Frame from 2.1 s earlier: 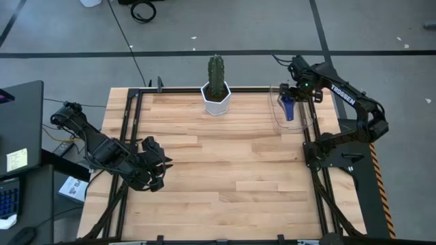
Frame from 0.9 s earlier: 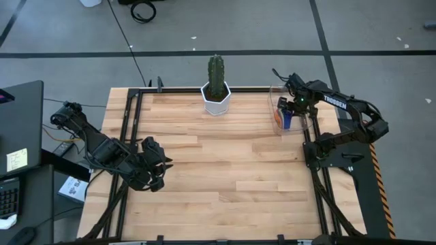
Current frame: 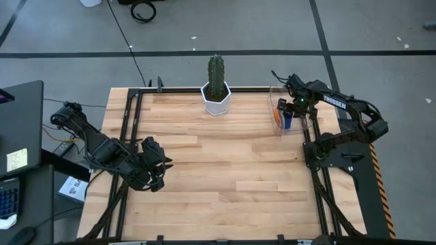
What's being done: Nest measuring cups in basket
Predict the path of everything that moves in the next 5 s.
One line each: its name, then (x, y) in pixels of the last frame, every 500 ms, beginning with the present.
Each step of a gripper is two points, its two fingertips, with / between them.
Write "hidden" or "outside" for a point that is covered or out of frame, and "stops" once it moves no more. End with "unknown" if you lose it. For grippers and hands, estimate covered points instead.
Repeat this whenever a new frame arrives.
robot's left gripper: (173, 161)/(174, 165) (173, 161)/(174, 165) (173, 161)/(174, 165) (176, 162)/(177, 167) (185, 150)/(186, 154) (210, 129)/(211, 133) (216, 125)/(217, 128) (215, 124)/(216, 128) (215, 120)/(216, 123) stops
robot's right gripper: (288, 116)/(293, 117) (288, 115)/(293, 116) (291, 108)/(295, 110) (294, 96)/(298, 97) (296, 99)/(298, 99) (290, 101)/(293, 101) (280, 102)/(282, 102) (281, 106)/(282, 106) (282, 109)/(282, 109) (282, 106)/(282, 106) (284, 95)/(284, 95)

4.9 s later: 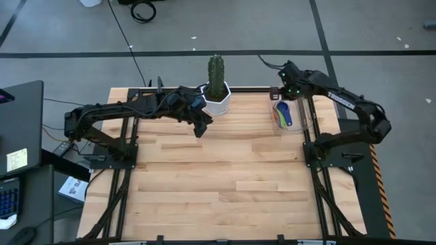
robot's left gripper: (212, 119)/(214, 122) (209, 120)/(211, 123) (209, 122)/(211, 125) (198, 115)/(198, 115) (158, 104)/(158, 104) (130, 106)/(130, 106) (139, 116)/(139, 116) (150, 124)/(150, 124) (161, 126)/(161, 126) (167, 133)/(167, 133) (168, 139)/(168, 139)
robot's right gripper: (282, 97)/(282, 97) (276, 108)/(276, 108) (276, 114)/(276, 113) (277, 106)/(277, 106) (294, 100)/(295, 100) (293, 105)/(293, 105) (279, 114)/(279, 113) (281, 117)/(281, 117) (276, 120)/(276, 119) (272, 123)/(273, 123) (269, 128)/(270, 128)

